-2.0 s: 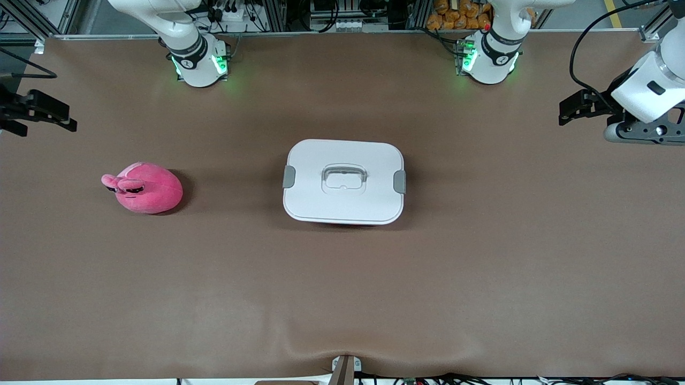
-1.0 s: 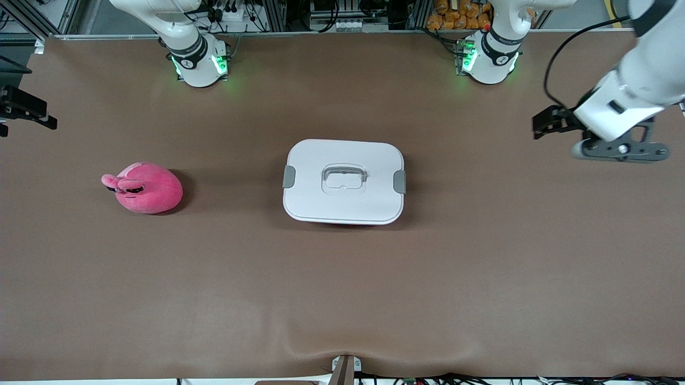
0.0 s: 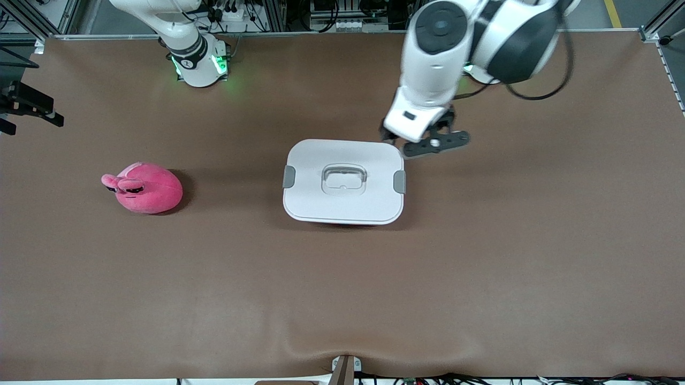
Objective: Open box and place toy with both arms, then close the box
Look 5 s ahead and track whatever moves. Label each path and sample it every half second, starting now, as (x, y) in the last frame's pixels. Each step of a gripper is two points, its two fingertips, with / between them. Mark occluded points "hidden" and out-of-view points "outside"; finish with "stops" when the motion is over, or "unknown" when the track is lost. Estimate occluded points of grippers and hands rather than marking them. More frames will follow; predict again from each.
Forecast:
white lid with grey handle: (344, 182) (344, 182) (344, 182) (344, 182) (344, 183) (344, 185) (344, 186) (345, 186) (348, 186) (371, 198) (439, 231)
robot's left gripper: (395, 143)/(432, 135) (345, 146)/(377, 133) (322, 157)/(349, 139) (326, 177)/(344, 154) (331, 182)/(345, 161) (336, 180)/(342, 168) (339, 175)/(339, 173) (337, 174)/(338, 172) (341, 175)/(341, 172) (362, 181)/(362, 179) (436, 221)/(436, 218)
robot's right gripper: (16, 130)/(61, 122) (15, 130)/(60, 123) (14, 130)/(58, 123) (13, 131)/(57, 124) (7, 130)/(52, 124) (7, 130)/(51, 124) (9, 130)/(53, 124) (12, 131)/(56, 126) (24, 130)/(65, 124) (37, 139)/(75, 128) (48, 151)/(82, 138)

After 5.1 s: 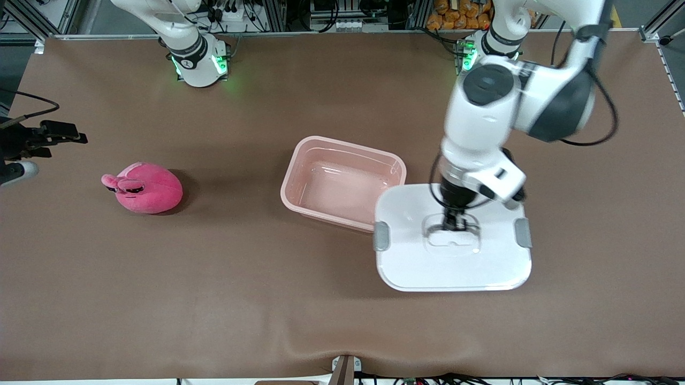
pink plush toy: (146, 188) (146, 188) (146, 188) (146, 188) (146, 188) (146, 188) (147, 188) (146, 191) (145, 183) (160, 174) (182, 169)
white lid with grey handle: (453, 237) (489, 251) (511, 258) stops
robot's left gripper: (449, 226)/(449, 224) (495, 250)/(495, 247) (510, 251)/(510, 248) stops
robot's right gripper: (51, 152)/(84, 139) (72, 162)/(102, 145) (96, 177)/(121, 154) (104, 192)/(122, 163) (124, 201)/(137, 172) (128, 205)/(136, 175) (132, 196)/(135, 181) (131, 190)/(132, 185) (125, 180)/(126, 176) (139, 168)/(142, 164) (163, 161)/(167, 158)

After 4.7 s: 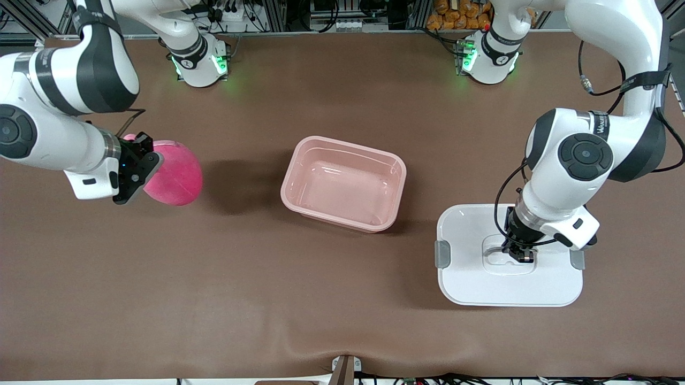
pink plush toy: (168, 171) (193, 167) (231, 160) (259, 159) (284, 165) (309, 173) (318, 176) (321, 178) (323, 184) (329, 187) (336, 188)
robot's right gripper: (149, 165)/(152, 161) (177, 158)/(180, 155) (214, 151)/(218, 149) (244, 151)/(249, 150) (274, 156)/(278, 156) (299, 165)/(303, 166) (307, 167)/(311, 167) (311, 170)/(315, 170) (314, 183)/(317, 184) (323, 195)/(327, 196) (345, 199)/(348, 199)

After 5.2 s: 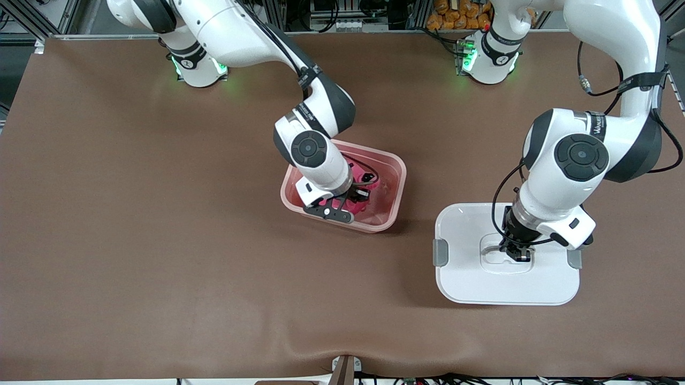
white lid with grey handle: (506, 255) (506, 255) (506, 255) (493, 251) (482, 249) (461, 239) (418, 213) (385, 192) (360, 177) (352, 176) (345, 171)
robot's left gripper: (507, 248)/(506, 246) (506, 248)/(506, 246) (505, 248)/(505, 246) (492, 248)/(491, 246) (484, 241)/(484, 238) (469, 239)/(469, 236) (421, 206)/(422, 204) (382, 173)/(383, 171) (356, 161)/(357, 159) (345, 161)/(346, 159) (342, 157)/(343, 156)
robot's right gripper: (351, 199)/(354, 200) (361, 198)/(364, 199) (353, 196)/(374, 200) (350, 189)/(379, 194) (342, 186)/(373, 191) (297, 177)/(332, 186) (241, 163)/(276, 178) (174, 150)/(210, 165) (125, 136)/(164, 147) (65, 131)/(105, 138) (50, 122)/(90, 128)

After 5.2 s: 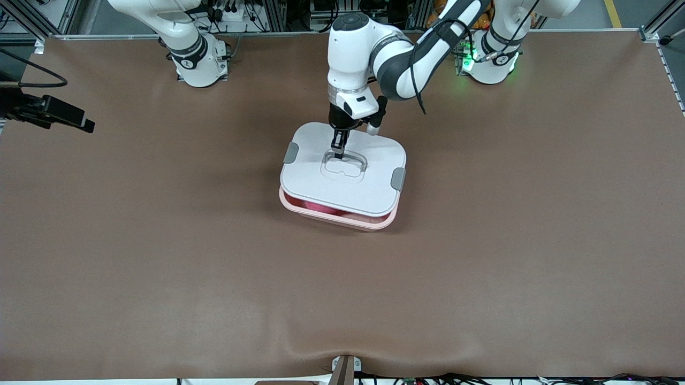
white lid with grey handle: (344, 169) (340, 170) (342, 173) (342, 175) (344, 177) (343, 180) stops
robot's left gripper: (340, 156)/(341, 154) (338, 156)/(338, 154) (340, 159)/(340, 157) (339, 161)/(339, 159) (341, 163)/(342, 161) (339, 165)/(339, 163) (337, 169)/(338, 168) (337, 170)/(338, 168) (337, 171)/(338, 167) (332, 176)/(339, 155) (339, 178)/(347, 156)
robot's right gripper: (52, 124)/(92, 128) (43, 113)/(84, 114) (19, 111)/(63, 112) (15, 112)/(60, 113) (9, 117)/(56, 115) (11, 115)/(59, 113) (12, 115)/(60, 112) (15, 115)/(63, 112) (22, 117)/(68, 114) (28, 117)/(73, 117) (27, 117)/(73, 118)

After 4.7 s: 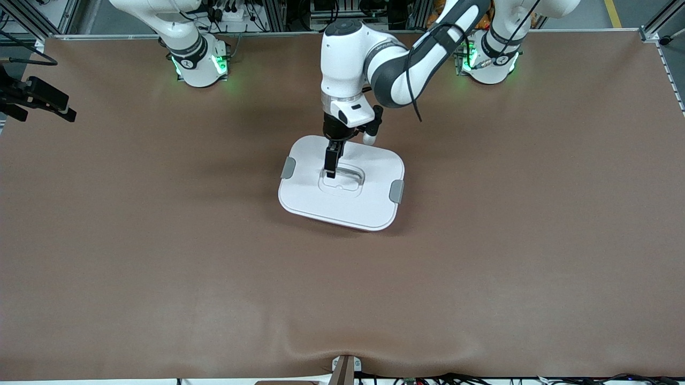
robot's left gripper: (333, 175)/(340, 154) (350, 189)/(360, 164) (390, 221)/(399, 193) (449, 239)/(456, 207) (497, 214)/(510, 181) (536, 180)/(558, 153) (560, 145)/(597, 128) (570, 133)/(614, 130) (578, 120)/(626, 120) (570, 137)/(617, 139) (564, 140)/(611, 143)

